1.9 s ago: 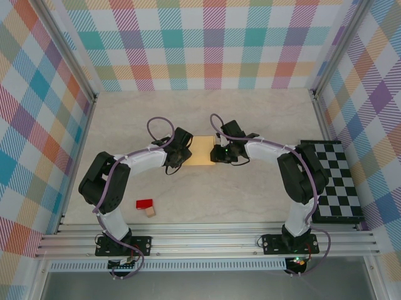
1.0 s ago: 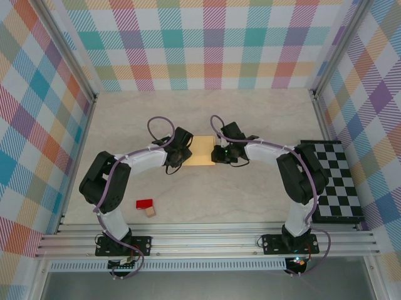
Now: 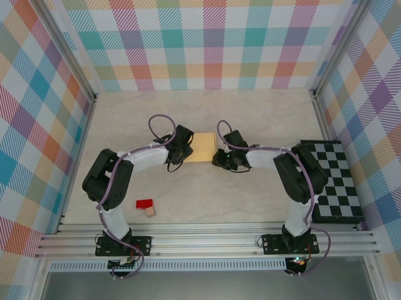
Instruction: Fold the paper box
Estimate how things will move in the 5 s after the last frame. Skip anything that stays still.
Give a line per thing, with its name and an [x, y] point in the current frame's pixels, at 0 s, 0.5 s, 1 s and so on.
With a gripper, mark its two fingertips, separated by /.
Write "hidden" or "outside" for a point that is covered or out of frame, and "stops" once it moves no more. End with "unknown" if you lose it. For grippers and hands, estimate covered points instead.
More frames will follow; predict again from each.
yellow-brown paper box: [198, 148] [196, 143] [192, 140] [191, 140] [194, 144] [193, 144] [193, 144] [195, 144] [196, 144] stops
robot's left gripper: [179, 157]/[186, 152] [181, 156]/[187, 151] [185, 155]/[192, 150] [184, 156]/[191, 151] [177, 152]/[186, 147] [173, 125]/[185, 121] [186, 128]/[197, 123] [195, 132]/[205, 127] [197, 131]/[207, 127] [196, 132]/[208, 126] [169, 144]/[182, 136]
robot's right gripper: [214, 162]/[217, 163] [210, 154]/[211, 155] [201, 146]/[202, 147] [204, 151]/[205, 152] [217, 150]/[219, 152] [216, 145]/[217, 146] [215, 147]/[216, 148] [212, 145]/[214, 146] [212, 139]/[213, 140] [215, 140]/[216, 141] [222, 157]/[223, 158]

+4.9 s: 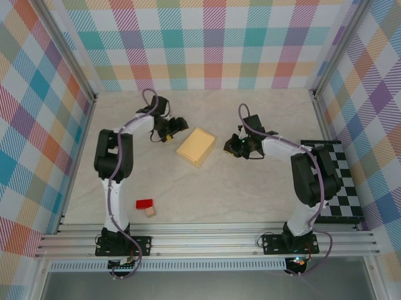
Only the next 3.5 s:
yellow-brown paper box: [196, 147] [198, 148] [202, 148] [204, 139] stops
robot's left gripper: [175, 137]/[187, 130] [176, 155]/[190, 148] [185, 153]/[198, 147] [187, 154]/[200, 146] [193, 150]/[207, 144] [152, 144]/[169, 138] [122, 157]/[144, 152] [123, 153]/[144, 150]
robot's right gripper: [224, 150]/[226, 151] [206, 167]/[208, 168] [204, 166]/[206, 167] [203, 161]/[204, 163] [200, 157]/[201, 158] [242, 137]/[251, 140] [262, 143]/[280, 144] [267, 146]/[287, 149]

